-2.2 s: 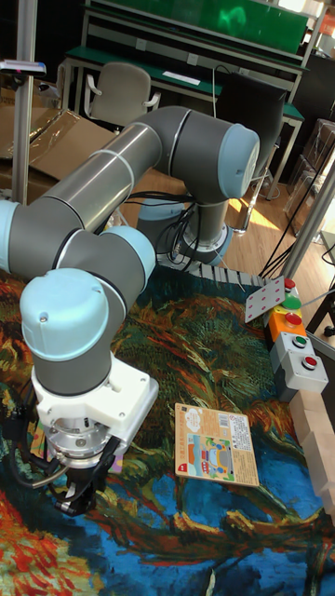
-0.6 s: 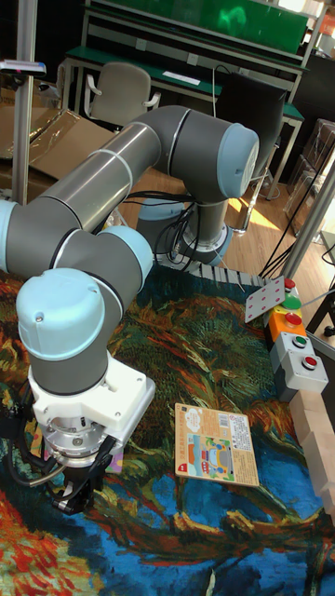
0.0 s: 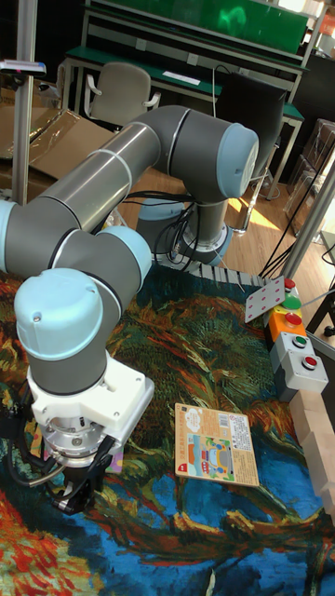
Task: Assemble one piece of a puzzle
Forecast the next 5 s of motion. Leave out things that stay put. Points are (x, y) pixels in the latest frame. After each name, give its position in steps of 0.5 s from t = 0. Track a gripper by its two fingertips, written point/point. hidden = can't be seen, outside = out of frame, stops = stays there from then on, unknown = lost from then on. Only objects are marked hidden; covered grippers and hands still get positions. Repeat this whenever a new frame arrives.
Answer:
black two-finger gripper: (79, 509)/(95, 476) (79, 509)/(95, 476) (80, 505)/(93, 478) (82, 500)/(90, 482) (83, 497)/(89, 484) (84, 497)/(90, 484) (84, 499)/(93, 481) (84, 502)/(96, 478) (84, 503)/(97, 476) (82, 503)/(95, 476) (81, 502)/(94, 477)

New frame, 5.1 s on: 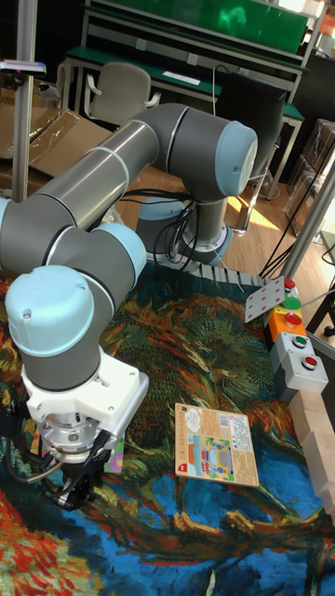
black two-finger gripper: (81, 502)/(93, 477) (78, 505)/(94, 476) (79, 502)/(90, 480) (80, 500)/(89, 482) (79, 503)/(92, 479) (78, 505)/(94, 476) (73, 509)/(90, 477) (66, 512)/(83, 480) (60, 516)/(77, 482) (58, 516)/(76, 483) (57, 517)/(74, 483)

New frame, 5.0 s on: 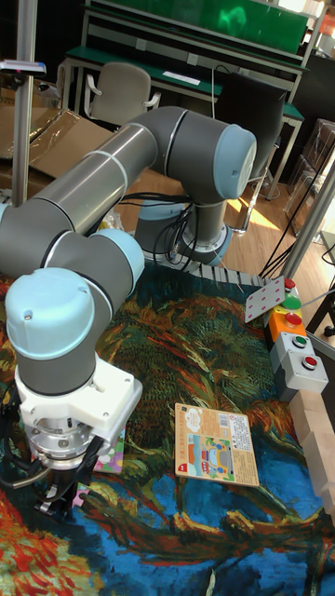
black two-finger gripper: (57, 517)/(74, 483) (56, 518)/(74, 483) (56, 518)/(74, 484) (55, 519)/(73, 484) (56, 517)/(74, 483) (55, 517)/(73, 482) (54, 518)/(72, 484) (53, 520)/(72, 484) (53, 520)/(72, 485) (52, 523)/(72, 485) (55, 523)/(74, 485)

